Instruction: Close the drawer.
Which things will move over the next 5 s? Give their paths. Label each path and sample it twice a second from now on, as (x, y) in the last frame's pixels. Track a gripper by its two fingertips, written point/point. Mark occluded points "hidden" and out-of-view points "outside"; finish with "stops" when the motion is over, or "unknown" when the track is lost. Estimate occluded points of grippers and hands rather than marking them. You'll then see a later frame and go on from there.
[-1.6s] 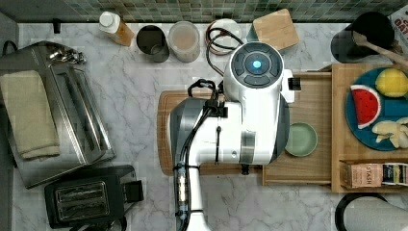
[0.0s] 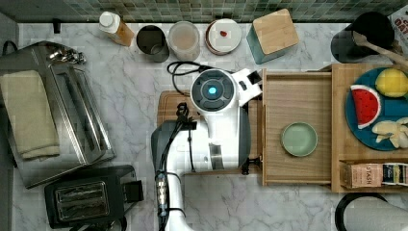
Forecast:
wooden drawer with black handle: (295, 128) (295, 128) (295, 128) (295, 128) (296, 128) (298, 128) (314, 128) (339, 128) (361, 128) stops
small green bowl: (300, 139) (300, 139) (300, 139) (300, 139) (300, 139) (302, 140) (317, 140) hidden hidden hidden hidden
gripper: (227, 109)/(221, 107) (215, 106)/(209, 107) (218, 110)/(213, 111) (224, 117)/(219, 118) (227, 127)/(223, 127) (238, 126)/(234, 126) (258, 126)/(252, 127) (282, 126)/(277, 126) (305, 126)/(300, 127) (304, 121)/(299, 122) (304, 121)/(299, 122)

